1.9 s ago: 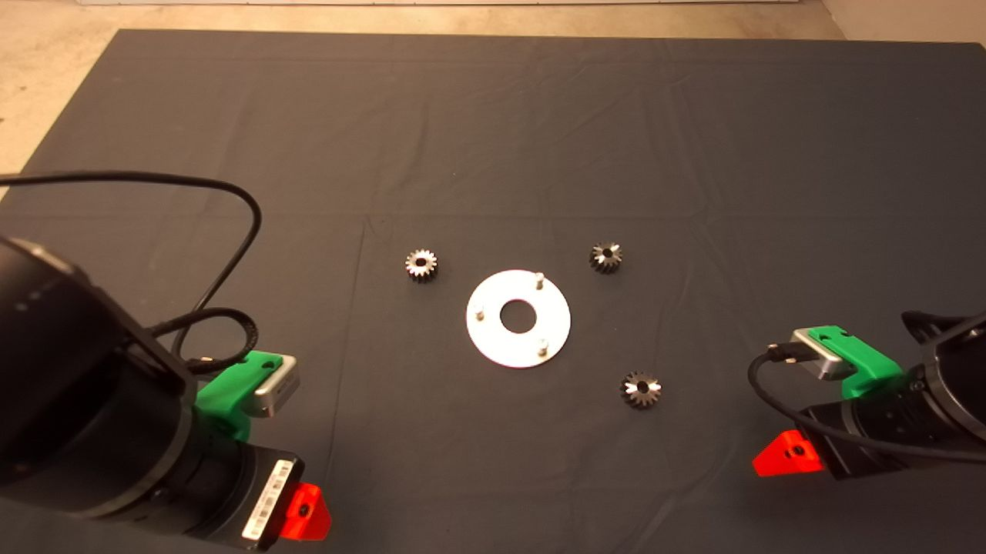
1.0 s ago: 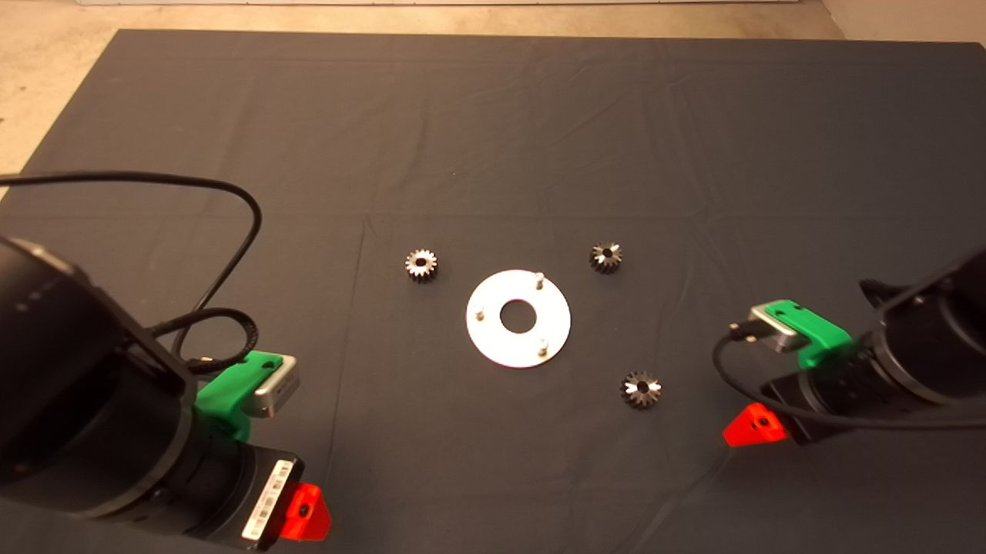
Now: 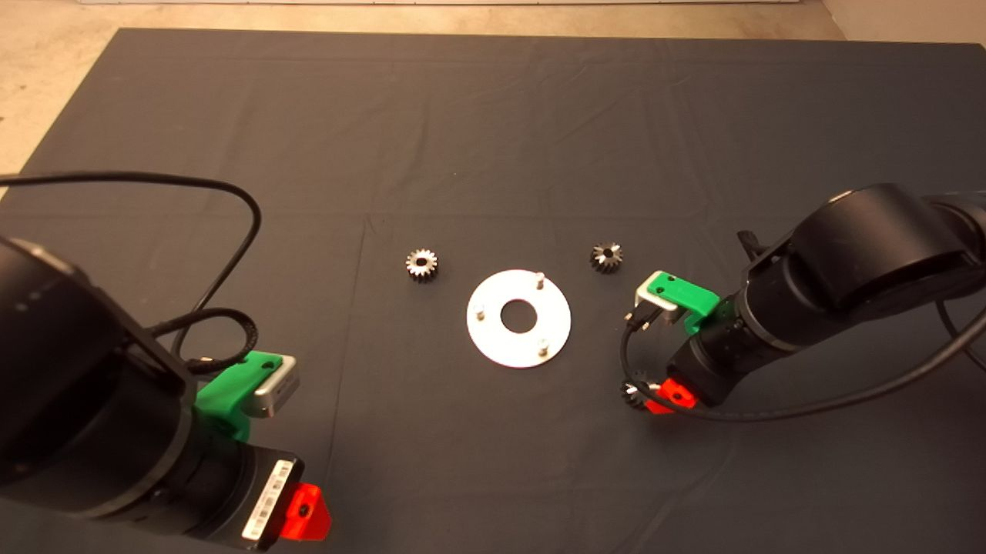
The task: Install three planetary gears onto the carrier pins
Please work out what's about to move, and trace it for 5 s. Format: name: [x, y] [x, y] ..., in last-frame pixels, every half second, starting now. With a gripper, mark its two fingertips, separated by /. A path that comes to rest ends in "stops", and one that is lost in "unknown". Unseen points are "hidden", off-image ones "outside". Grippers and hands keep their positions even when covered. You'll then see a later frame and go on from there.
robot's right gripper: [654, 404]/[697, 352] [645, 421]/[673, 359] [630, 420]/[652, 354] [631, 418]/[651, 352] [628, 413]/[649, 350] [629, 407]/[650, 346] [635, 411]/[656, 351] [636, 412]/[655, 356] [637, 411]/[654, 362] [634, 409]/[648, 366] [630, 414]/[642, 376]

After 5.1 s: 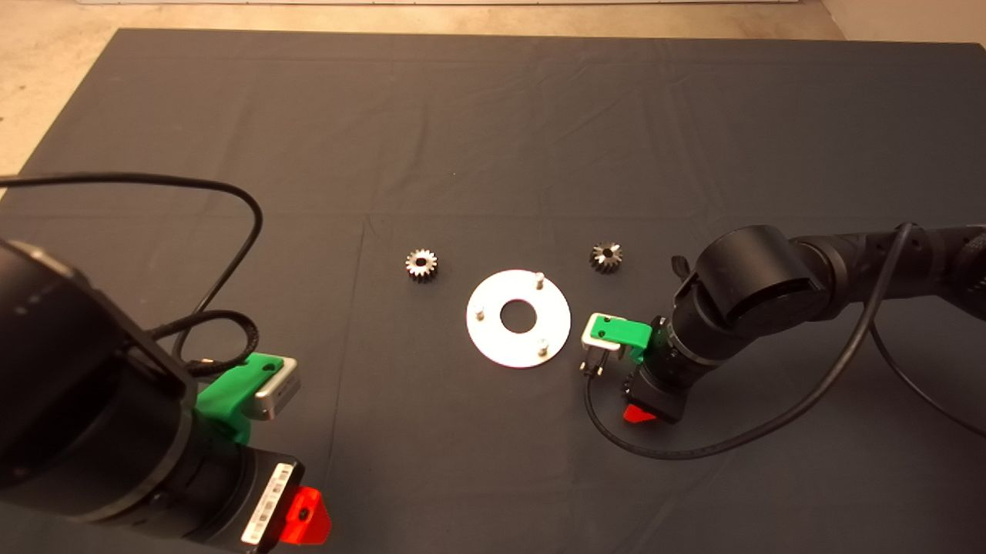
robot's right gripper: [630, 414]/[642, 376] [631, 412]/[641, 378] [632, 413]/[642, 382] [633, 417]/[641, 387] [635, 420]/[643, 392] [636, 421]/[643, 393] [636, 422]/[643, 394] [637, 424]/[643, 396] stops

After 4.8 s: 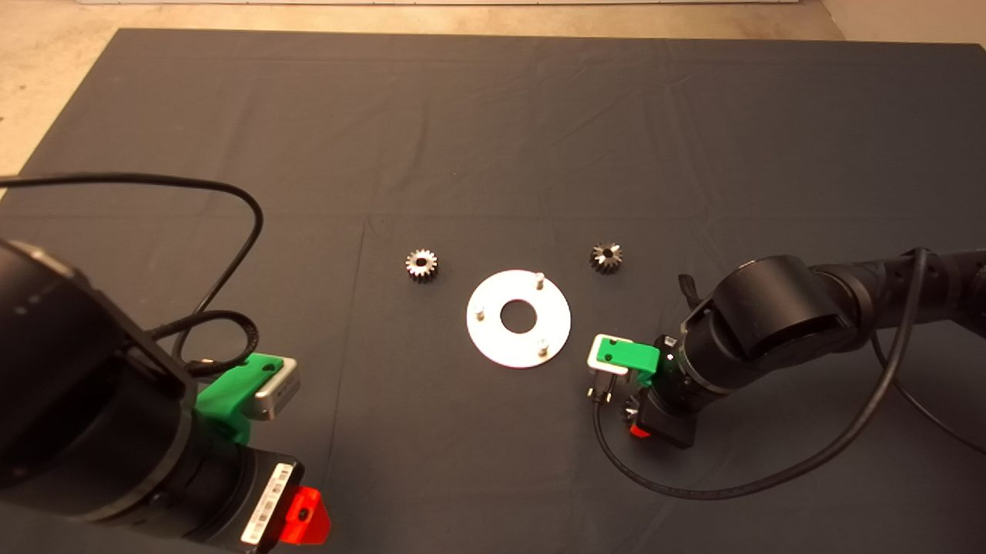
small metal gear: [644, 411] [634, 398] [615, 387] [595, 376] [575, 365] [561, 350] [554, 345] [550, 341] [547, 340] stops
robot's right gripper: [638, 428]/[644, 401] [628, 412]/[634, 385] [606, 405]/[612, 378] [579, 387]/[586, 360] [564, 373]/[571, 347] [557, 361]/[565, 336] [550, 352]/[558, 328] [545, 347]/[554, 323] [541, 346]/[550, 322] stops

